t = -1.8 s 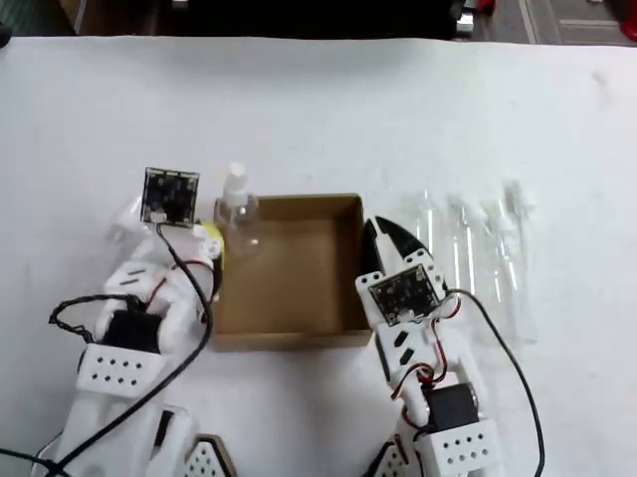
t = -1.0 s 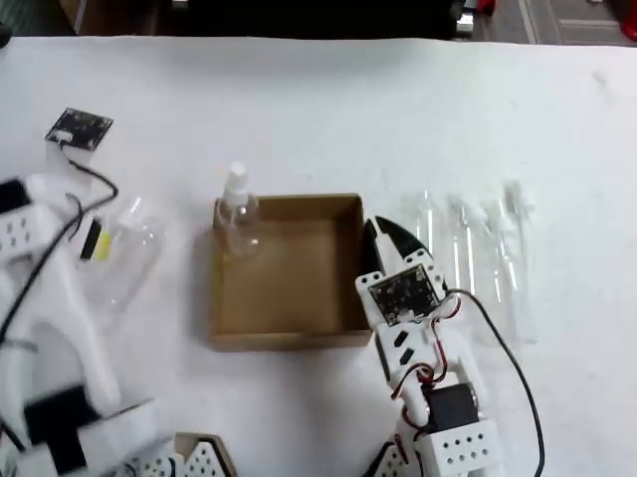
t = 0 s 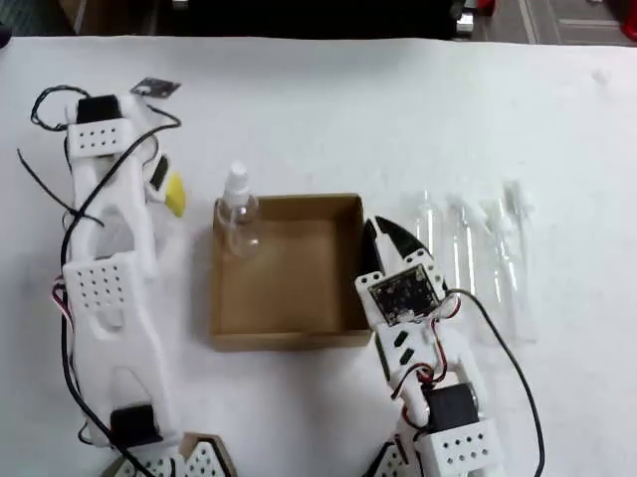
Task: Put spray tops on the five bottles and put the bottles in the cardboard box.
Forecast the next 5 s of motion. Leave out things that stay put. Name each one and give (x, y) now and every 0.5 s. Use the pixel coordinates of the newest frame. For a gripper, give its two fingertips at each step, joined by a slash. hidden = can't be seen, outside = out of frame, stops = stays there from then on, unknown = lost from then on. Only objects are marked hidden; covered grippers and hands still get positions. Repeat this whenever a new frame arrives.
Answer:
clear plastic bottle: (127, 266) (127, 266) (134, 252) (141, 236) (156, 226) (166, 262) (215, 264) (239, 268) (240, 278) (241, 284) (243, 286)
left gripper: (132, 218)/(181, 217) (134, 223)/(182, 226) (142, 208)/(179, 209) (150, 191)/(175, 191) (165, 172)/(187, 171) (178, 186)/(201, 186) (214, 199)/(238, 207) (224, 221)/(247, 225) (233, 226)/(255, 231) (231, 231)/(255, 237) (199, 225)/(242, 233)

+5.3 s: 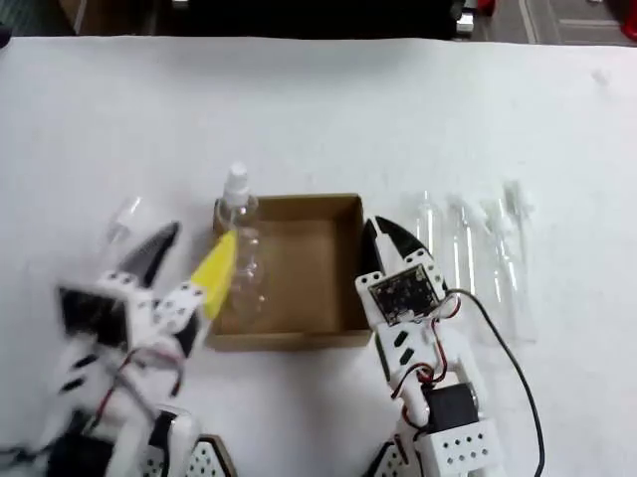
white spray top: (119, 233) (119, 233) (119, 233) (119, 233) (119, 233) hidden hidden (158, 187) (203, 186) (207, 185) (225, 194)
left gripper: (178, 222)/(234, 230) (97, 218)/(148, 220) (108, 218)/(155, 215) (108, 222)/(154, 217) (121, 224)/(144, 222) (121, 187)/(142, 185) (131, 176)/(154, 174) (160, 160)/(190, 167) (197, 158)/(227, 166) (200, 157)/(229, 163) (217, 172)/(244, 177)

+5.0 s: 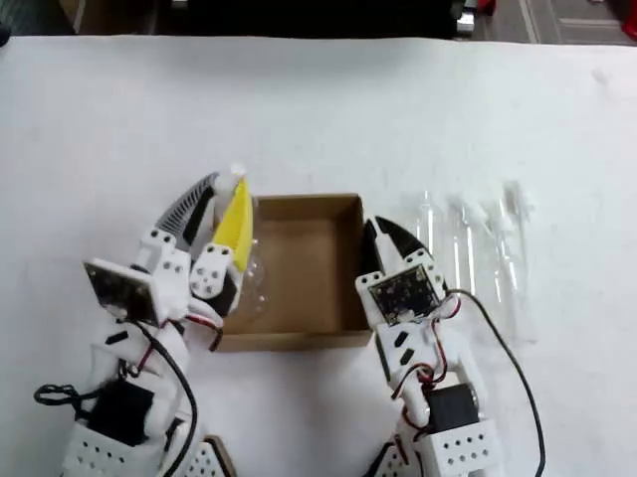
white spray top: (225, 194) (237, 213) (243, 223) (243, 237) (244, 252) (244, 257) stops
left gripper: (217, 172)/(244, 177) (228, 195)/(255, 199) (232, 211)/(263, 212) (227, 204)/(260, 207) (222, 197)/(257, 202) (138, 187)/(178, 189) (93, 194)/(130, 186) (108, 194)/(142, 185) (116, 194)/(148, 186) stops
right gripper: (368, 219)/(376, 216) (368, 219)/(376, 216) (368, 219)/(376, 216) (368, 219)/(376, 216) (368, 219)/(376, 216) (368, 219)/(376, 216) (368, 219)/(376, 216) (357, 235)/(367, 227) (338, 248)/(348, 241) (286, 270)/(295, 263) (265, 279)/(273, 271)

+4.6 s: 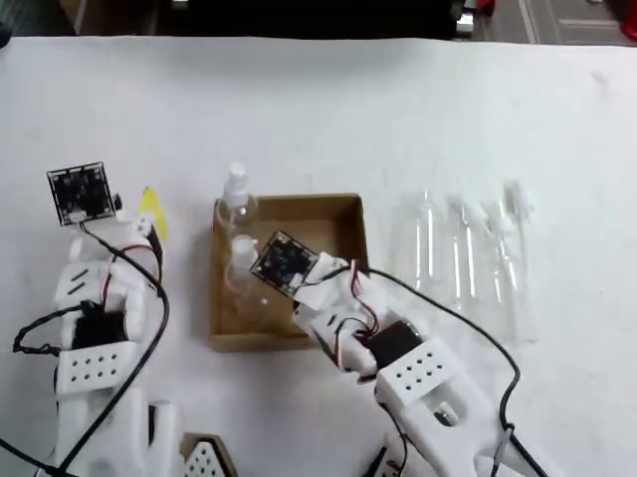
left gripper: (116, 194)/(148, 186) (116, 194)/(148, 186) (119, 193)/(150, 186) (123, 193)/(154, 186) (124, 194)/(147, 189) (124, 196)/(130, 196) stops
right gripper: (275, 275)/(283, 267) (263, 280)/(271, 272) (255, 284)/(263, 276) (266, 277)/(274, 269) (296, 260)/(304, 252) (329, 244)/(337, 237) (343, 235)/(362, 219) (343, 235)/(355, 227) (343, 235)/(363, 220) (343, 235)/(358, 222) (343, 235)/(368, 217)

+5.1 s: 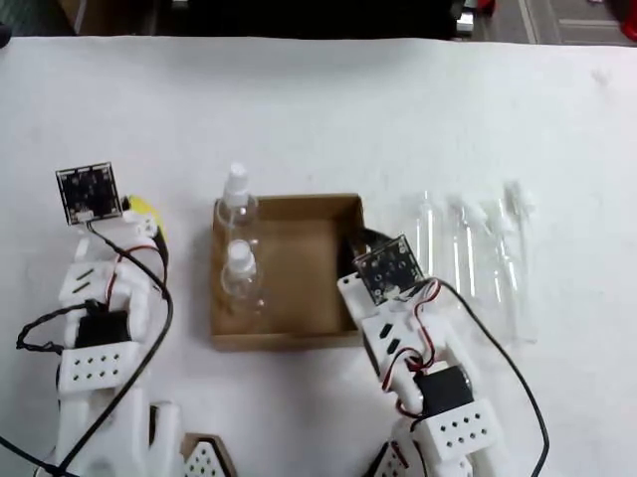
left gripper: (124, 196)/(130, 196) (126, 198)/(132, 198) (132, 194)/(138, 193) (120, 188)/(126, 186) stops
right gripper: (343, 235)/(353, 229) (345, 235)/(361, 222) (356, 238)/(367, 222) (403, 208)/(413, 205) (413, 202)/(435, 200) (415, 198)/(446, 196) (412, 196)/(447, 196) (411, 203)/(444, 203) (412, 211)/(441, 210) (413, 218)/(438, 217) (412, 211)/(438, 210)

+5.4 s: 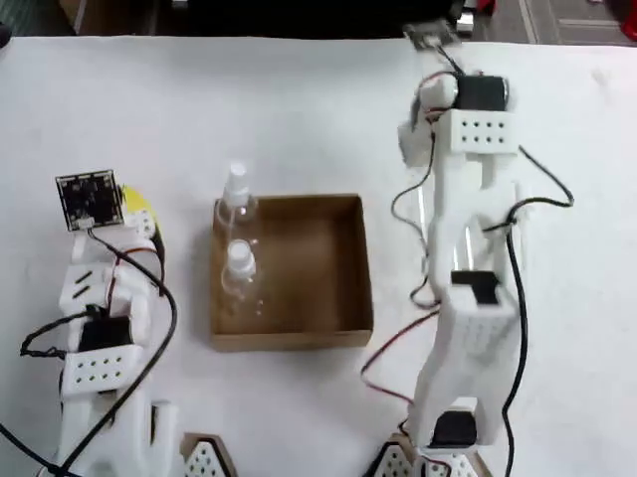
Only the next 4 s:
clear plastic bottle: (427, 204) (390, 192) (327, 202) (317, 208) (306, 215) (297, 220) (297, 222) stops
right gripper: (417, 167)/(443, 165) (370, 143)/(400, 133) (297, 159)/(317, 144) (288, 167)/(307, 153) (279, 175)/(297, 163) (271, 182)/(289, 170) (269, 183)/(292, 167) (267, 184)/(295, 165) (266, 185)/(297, 164)

